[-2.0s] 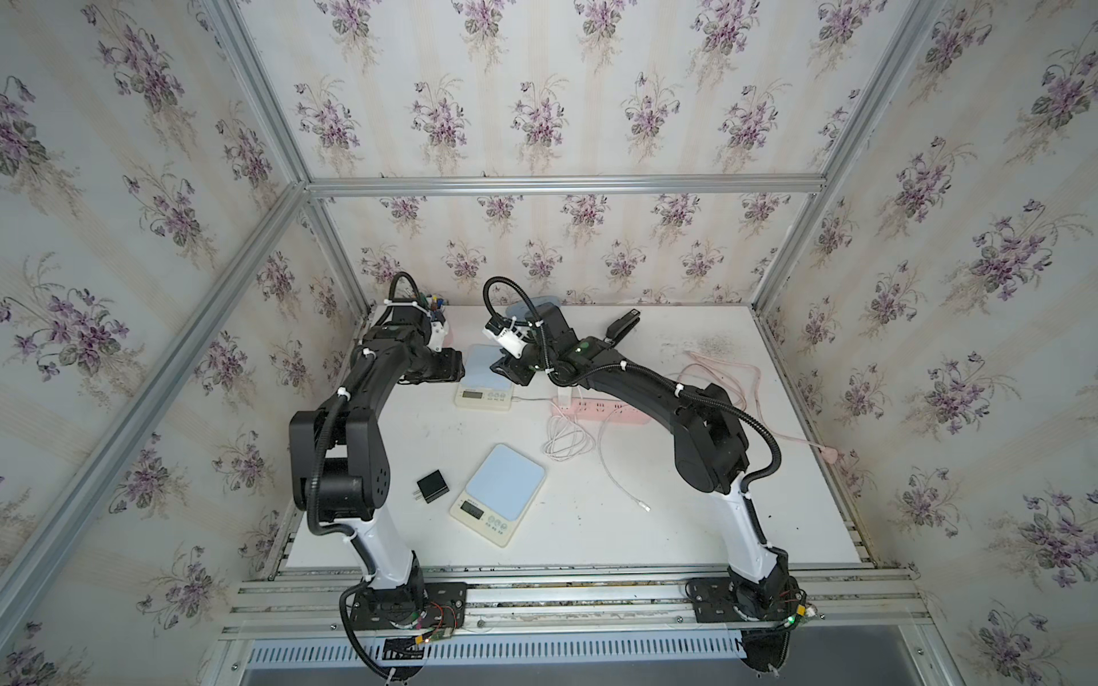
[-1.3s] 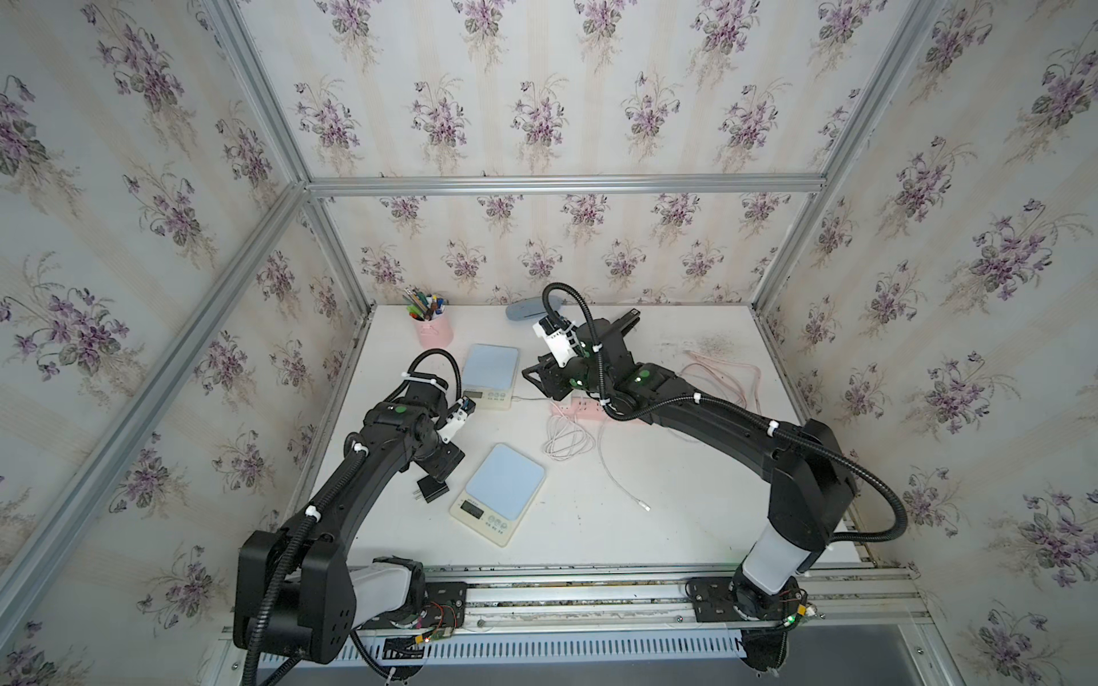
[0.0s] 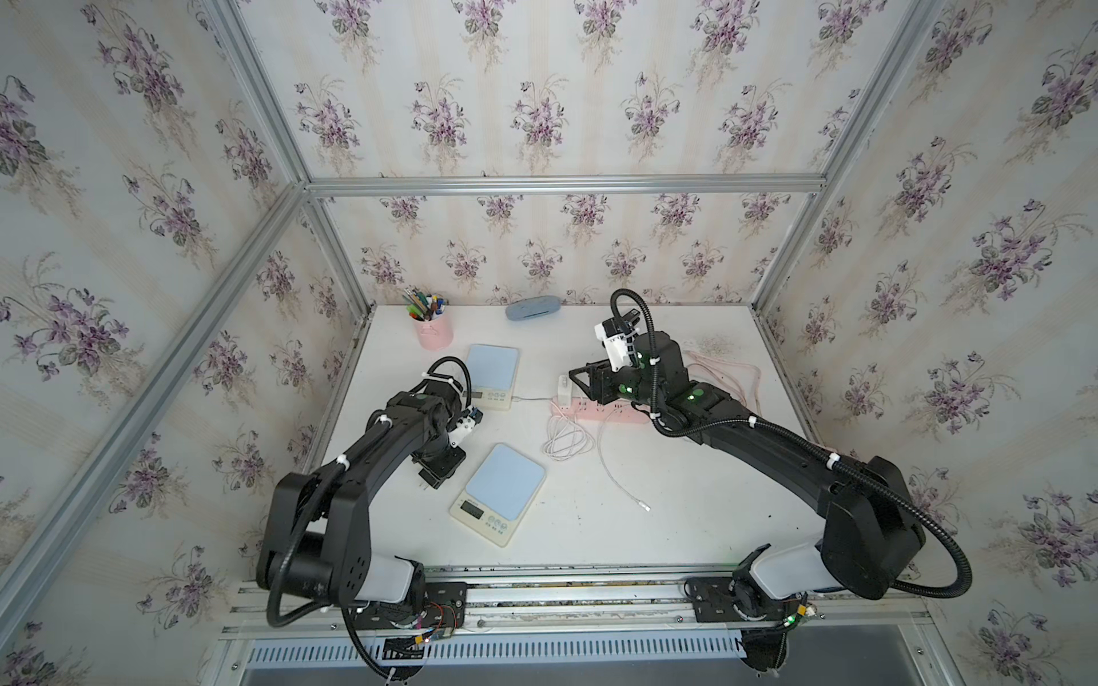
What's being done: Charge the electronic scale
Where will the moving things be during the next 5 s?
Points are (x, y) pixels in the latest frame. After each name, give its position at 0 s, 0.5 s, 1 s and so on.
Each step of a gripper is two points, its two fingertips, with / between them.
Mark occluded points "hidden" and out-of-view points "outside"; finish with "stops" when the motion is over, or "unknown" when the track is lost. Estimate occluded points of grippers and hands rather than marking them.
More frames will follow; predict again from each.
black charger plug: (432, 477) (485, 423) (555, 412) (573, 406) (587, 398) (600, 384) (604, 378) (604, 391) stops
robot's left gripper: (434, 462)/(449, 475) (490, 395)/(505, 411) (557, 394)/(568, 414) (561, 396)/(572, 416) (546, 376)/(574, 416) (527, 368)/(565, 391) (526, 381)/(563, 394) (533, 398)/(568, 408) stops
robot's right gripper: (573, 372)/(588, 367) (574, 365)/(588, 365) (555, 392)/(569, 393) (554, 407)/(563, 404) (566, 401)/(571, 398) (607, 374)/(611, 367) (603, 374)/(606, 367) (604, 393)/(606, 386) (603, 397)/(604, 390) (599, 402)/(600, 395) (597, 406)/(598, 399)

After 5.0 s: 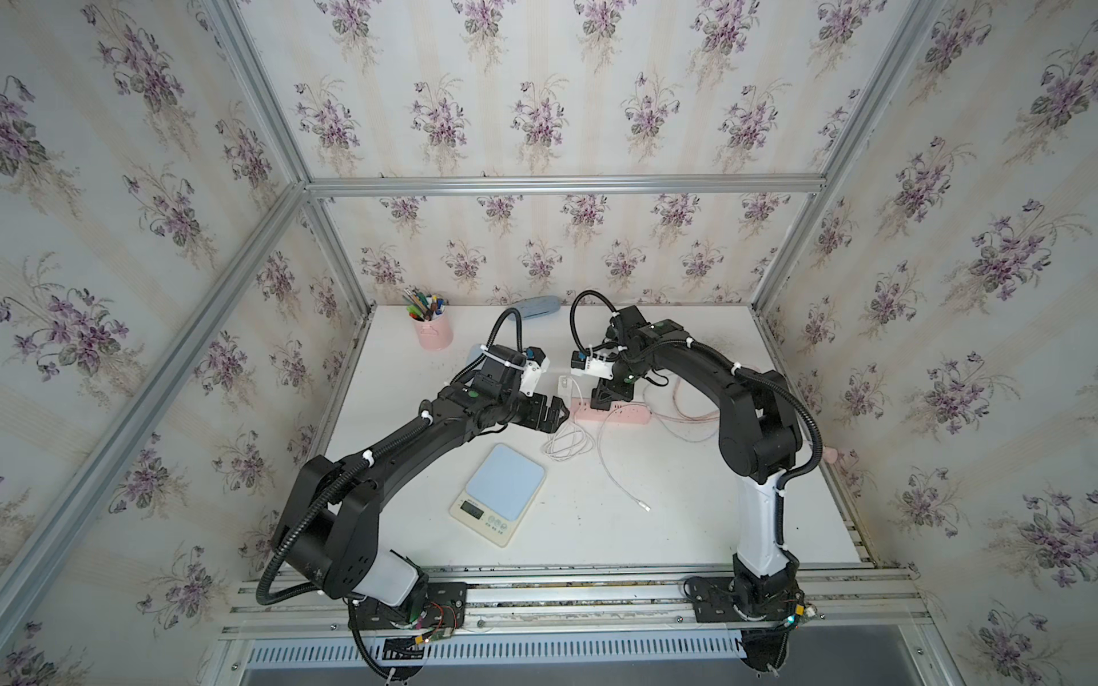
white charging cable: (606, 456) (606, 456) (606, 456) (606, 456) (616, 450) (628, 442) (652, 405) (661, 381) (661, 375) (661, 382) (662, 388)
robot's left gripper: (532, 405)/(567, 415) (521, 402)/(559, 414) (528, 410)/(565, 425) (525, 426)/(563, 440) (522, 427)/(560, 441) (533, 405)/(573, 422) (571, 402)/(604, 422) (612, 408)/(637, 426) (628, 423)/(638, 430) (624, 407)/(626, 409) (612, 396)/(613, 398)
robot's right gripper: (597, 406)/(598, 399) (592, 378)/(599, 363) (621, 442)/(636, 434) (596, 433)/(611, 436) (596, 432)/(603, 434) (617, 418)/(617, 418) (647, 373)/(647, 373) (657, 345)/(657, 346) (664, 334)/(664, 334) (681, 341)/(681, 343) (620, 374)/(630, 383)

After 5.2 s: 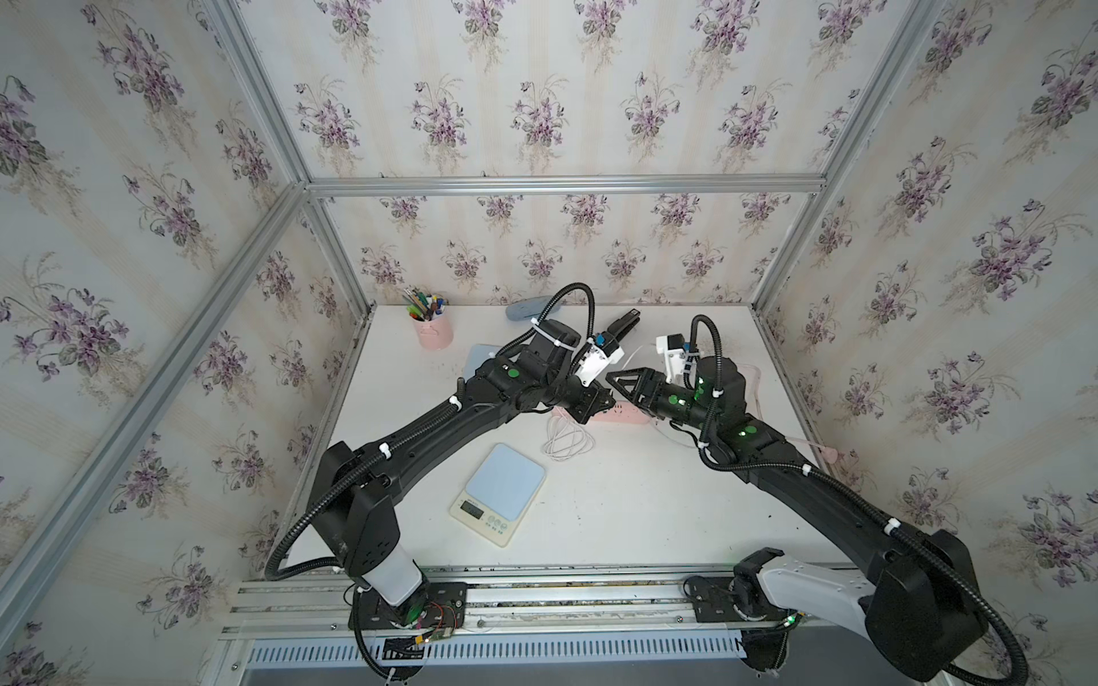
white charging cable: (662, 391) (662, 391) (662, 391) (661, 393) (661, 396) (661, 399) (665, 405) (666, 406) (668, 408) stops
robot's left gripper: (611, 401)/(613, 402) (597, 400)/(611, 413) (608, 402)/(616, 409) (605, 403)/(606, 403) (601, 405)/(602, 405) (601, 405)/(602, 406) (598, 410)/(599, 411) (599, 412)/(600, 413) (557, 397)/(575, 410) (546, 400)/(564, 409) (553, 405)/(570, 413)
robot's right gripper: (609, 376)/(617, 383) (621, 375)/(622, 375) (621, 370)/(621, 370) (616, 368)/(620, 374) (607, 385)/(611, 388) (602, 393)/(602, 394) (600, 390)/(605, 393) (599, 397)/(600, 397) (607, 384)/(607, 384) (607, 374)/(607, 374) (590, 383)/(590, 382)

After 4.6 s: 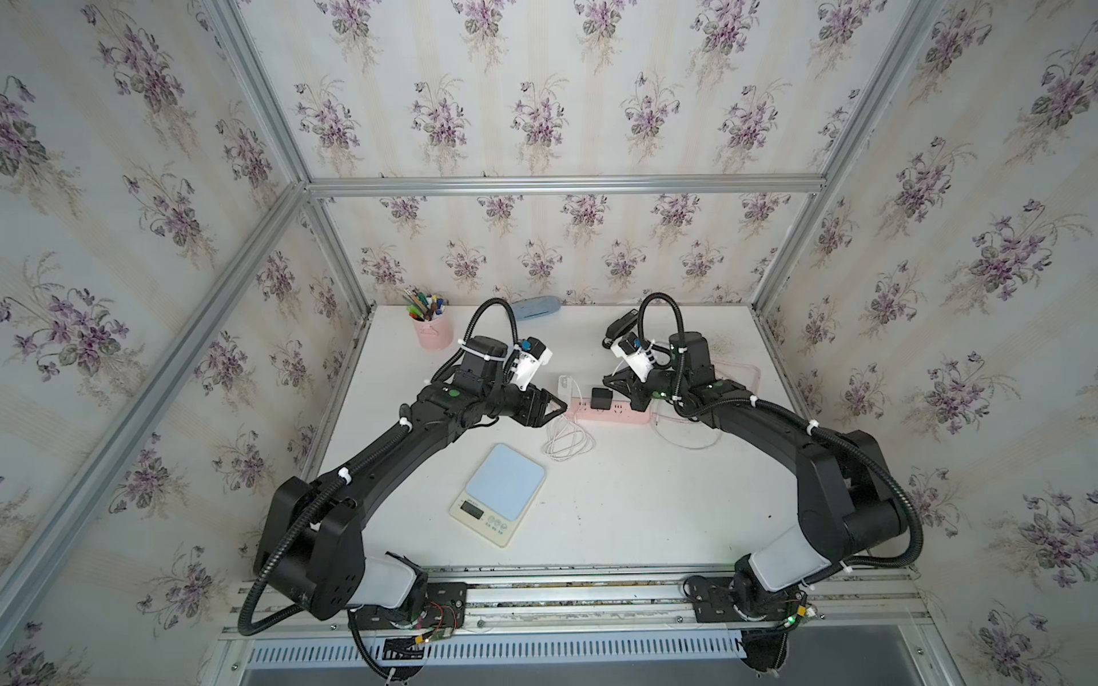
robot's left gripper: (548, 399)/(566, 408) (553, 406)/(570, 414) (555, 408)/(572, 415) (561, 405)/(577, 411) (561, 405)/(577, 411) (560, 404)/(576, 410) (557, 398)/(574, 405) (545, 393)/(565, 402) (591, 406)/(613, 420) (608, 425)/(632, 437) (591, 429)/(616, 441)
robot's right gripper: (605, 380)/(605, 380) (591, 384)/(591, 384) (601, 387)/(601, 386) (596, 388)/(596, 388) (597, 392)/(597, 392) (601, 392)/(601, 392) (603, 405)/(610, 377) (598, 416)/(619, 388) (684, 405)/(715, 411) (674, 409)/(685, 413) (664, 414)/(672, 417)

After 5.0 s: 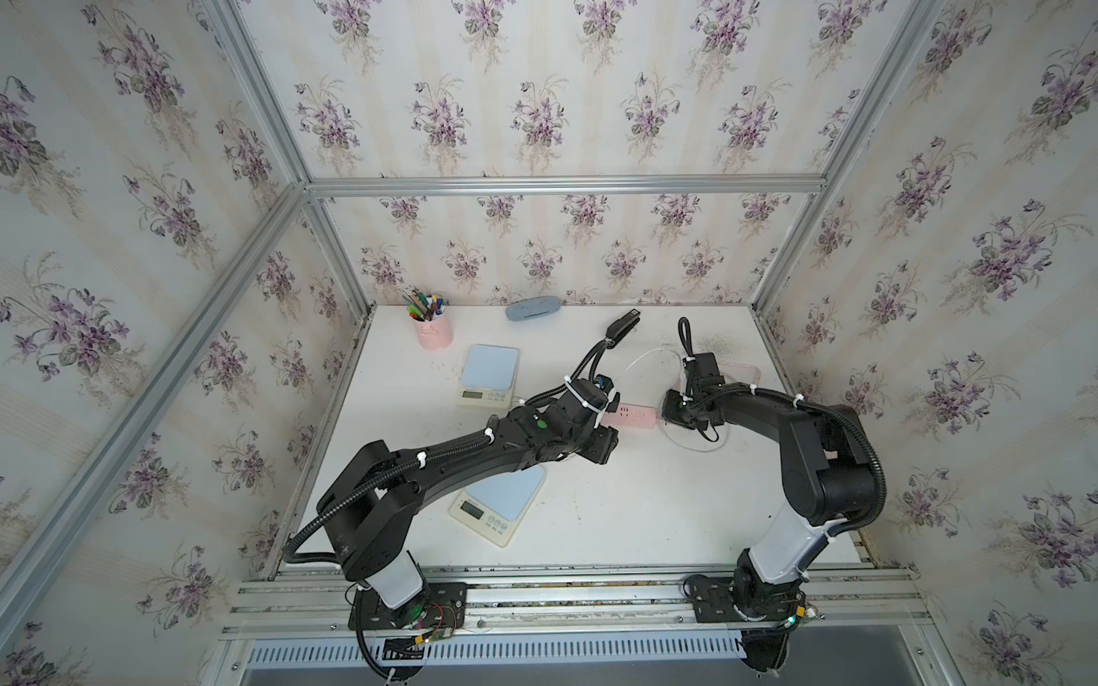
white charging cable: (674, 391) (674, 391) (674, 391) (674, 391) (676, 391) (669, 386) (663, 386) (646, 388) (627, 391) (610, 398) (604, 422)
robot's left gripper: (591, 429)/(616, 441) (590, 428)/(615, 440) (586, 427)/(612, 438) (592, 420)/(618, 431) (594, 407)/(619, 421) (607, 399)/(629, 411) (620, 402)/(637, 410) (627, 401)/(630, 403) (583, 380)/(585, 381) (546, 404)/(547, 405) (544, 420)/(545, 421)
robot's right gripper: (664, 414)/(672, 417) (662, 410)/(670, 412) (663, 417)/(668, 418) (670, 423)/(672, 424) (679, 407)/(679, 407) (649, 397)/(649, 397) (636, 387)/(636, 387) (633, 389)/(633, 389) (636, 372)/(655, 370) (578, 416)/(597, 379) (558, 405)/(561, 381)

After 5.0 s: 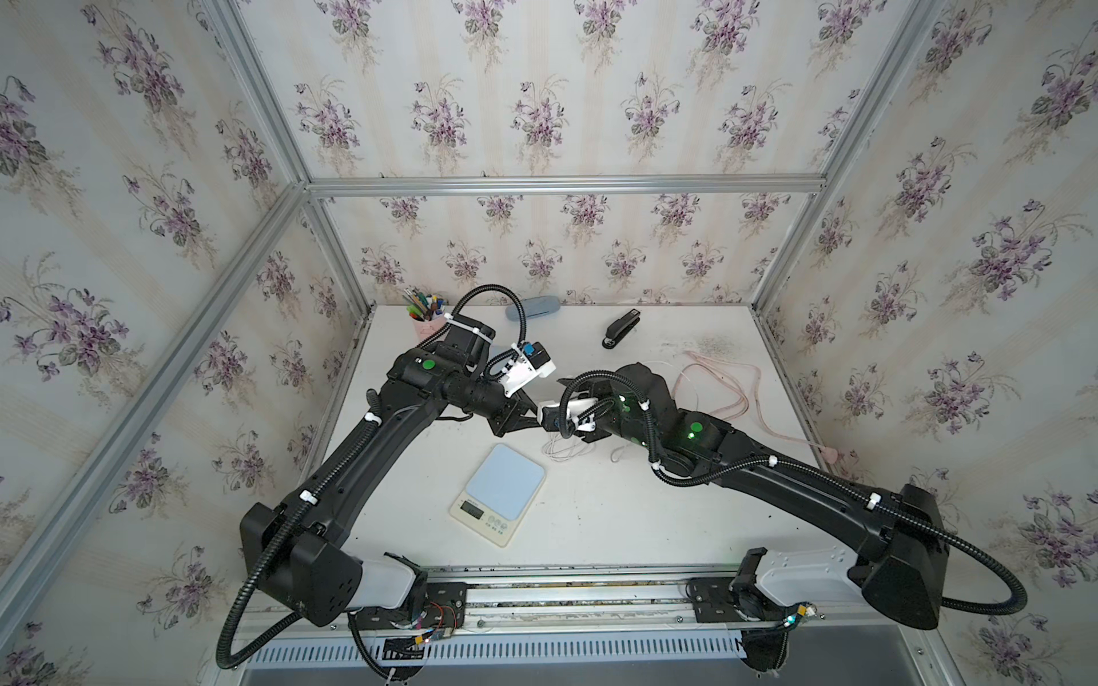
white charging cable: (604, 422) (602, 437) (619, 446) (614, 445) (612, 439) (603, 440) (595, 441) (589, 439) (583, 437) stops
electronic scale with blue platform: (498, 494) (498, 494) (498, 494) (488, 475) (492, 456) stops
robot's left gripper: (544, 420)/(545, 421) (508, 403)/(530, 418) (456, 468)/(484, 456) (464, 452)/(490, 438) (458, 440)/(485, 426) (471, 409)/(497, 401) (525, 419)/(535, 414) (533, 415)/(537, 413) (524, 406)/(525, 405) stops
robot's right gripper: (558, 405)/(561, 381) (557, 415)/(557, 415) (552, 508)/(552, 507) (519, 483)/(519, 483) (544, 468)/(544, 468) (554, 453)/(554, 453) (545, 429)/(545, 429) (541, 428)/(541, 428) (543, 435)/(551, 418) (533, 420)/(538, 408) (528, 417)/(528, 417)

